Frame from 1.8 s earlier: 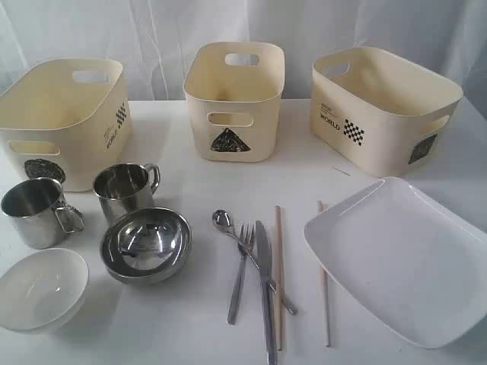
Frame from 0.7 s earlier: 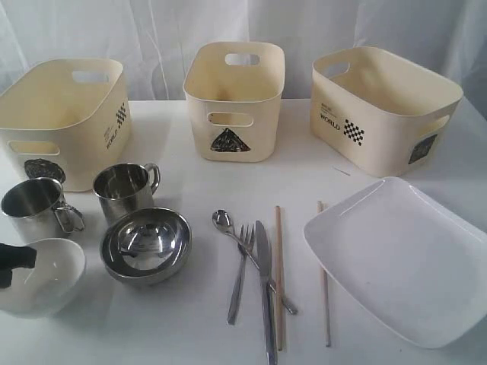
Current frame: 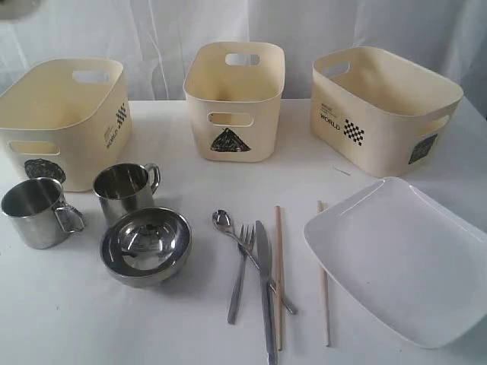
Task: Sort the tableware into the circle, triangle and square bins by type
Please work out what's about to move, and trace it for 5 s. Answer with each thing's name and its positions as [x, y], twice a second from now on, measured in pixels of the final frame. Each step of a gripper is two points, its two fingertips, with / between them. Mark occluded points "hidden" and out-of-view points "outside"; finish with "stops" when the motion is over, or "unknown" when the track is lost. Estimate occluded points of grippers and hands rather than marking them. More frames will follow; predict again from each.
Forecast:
white bowl: [14, 3] [65, 87] [70, 133] [75, 135] [75, 135] [75, 135] [75, 135] [75, 135] hidden hidden hidden
steel mug: [40, 213] [40, 213] [40, 213] [40, 213] [40, 213] [43, 170] [47, 127] [49, 108] [59, 132] stops
robot's left gripper: outside [46, 20]/[55, 20] outside outside/[18, 113] [16, 143]/[50, 140] [11, 122]/[24, 119] outside [40, 39]/[72, 34] outside [46, 138]/[79, 111] [105, 147]/[137, 128]

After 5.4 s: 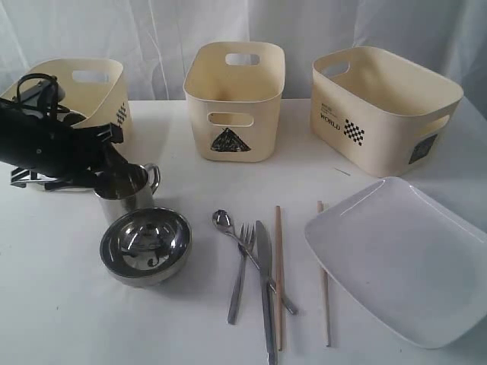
steel mug: [126, 194] [123, 195] [119, 191] [101, 135] [57, 27] [62, 45] [77, 99] [74, 108] stops
steel bowl: [146, 246] [146, 246] [146, 247] [147, 248] [147, 248] [147, 248] [147, 248] [147, 248] [147, 248] [120, 195] [52, 61]
robot's left gripper: [101, 141]/[135, 122] [83, 124]/[116, 109] [105, 182]/[133, 170] [92, 107]/[101, 104] outside outside outside/[70, 1] [29, 88]/[70, 83] [97, 193]/[133, 189] [121, 211]/[137, 210] [44, 37]/[54, 35]

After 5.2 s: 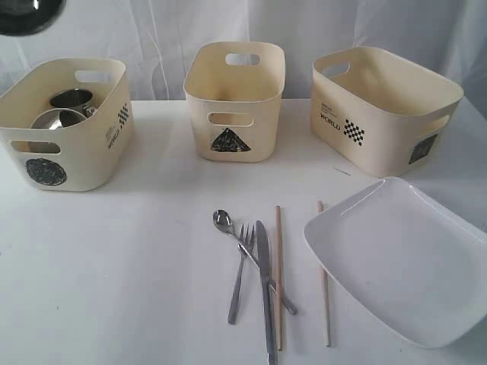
steel bowl: [24, 8] [45, 37] [66, 67] [83, 91] [82, 92] stops

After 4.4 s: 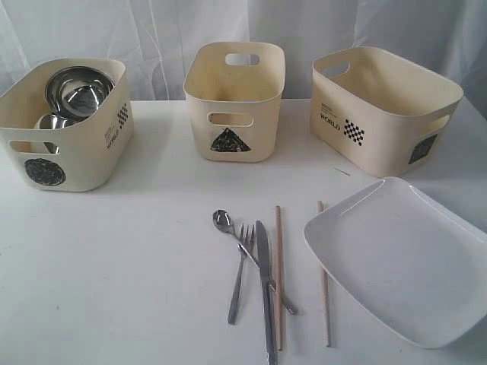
steel table knife: [266, 291] [266, 291] [266, 291] [266, 291] [266, 291] [266, 291] [266, 291] [266, 291] [277, 289] [267, 259] [279, 157]
wooden chopstick: [279, 278] [279, 278] [279, 278] [279, 278] [279, 278] [279, 278] [279, 278] [279, 278] [278, 278] [265, 249] [276, 149]
robot's right gripper: outside outside outside outside outside [305, 232]/[305, 232] [265, 250]/[265, 250] [259, 273]/[286, 264] [269, 285]/[280, 282] [251, 241]/[261, 239] [241, 174]/[251, 171]

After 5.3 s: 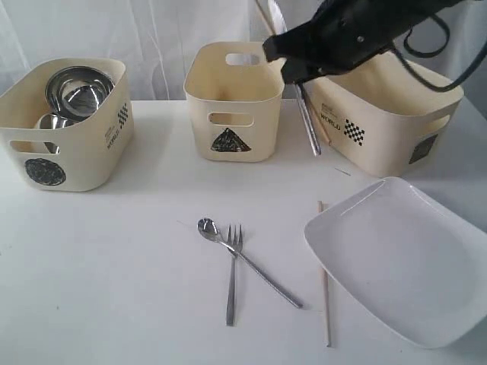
steel table knife: [294, 76] [285, 41] [266, 31] hidden hidden hidden hidden hidden hidden hidden hidden
wooden chopstick: [291, 70] [287, 37] [270, 27] [251, 50] [235, 85] stops
long steel spoon: [246, 259] [246, 259] [246, 259] [246, 259] [246, 259] [246, 259] [246, 259] [246, 259] [246, 259] [244, 261] [237, 267]
robot's right gripper: [283, 81]/[293, 80] [284, 3]/[291, 6] [264, 11]/[270, 13] [242, 31]/[249, 31] [218, 41]/[231, 42] [310, 67]/[310, 67] [257, 243]/[257, 243] [239, 277]/[266, 266] [229, 261]/[250, 249] [226, 264]/[244, 253] [235, 267]/[238, 266]

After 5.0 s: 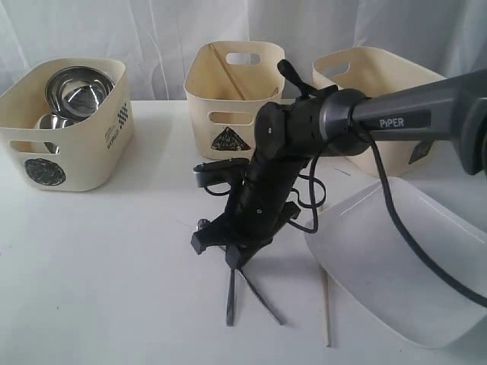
wooden chopstick: [235, 85] [235, 85] [235, 85] [235, 85] [234, 84] [226, 77] hidden hidden hidden hidden hidden
long steel spoon: [237, 267] [228, 216] [218, 117] [230, 39] [243, 48] [246, 106] hidden hidden hidden hidden hidden
robot's right gripper: [235, 267]/[238, 266] [223, 209]/[226, 208] [221, 108]/[224, 109] [236, 27]/[238, 28] [251, 13]/[254, 13] [245, 41]/[258, 43] [241, 37]/[242, 37] [232, 174]/[232, 174] [231, 252]/[231, 252] [223, 245]/[223, 245] [212, 290]/[238, 277]

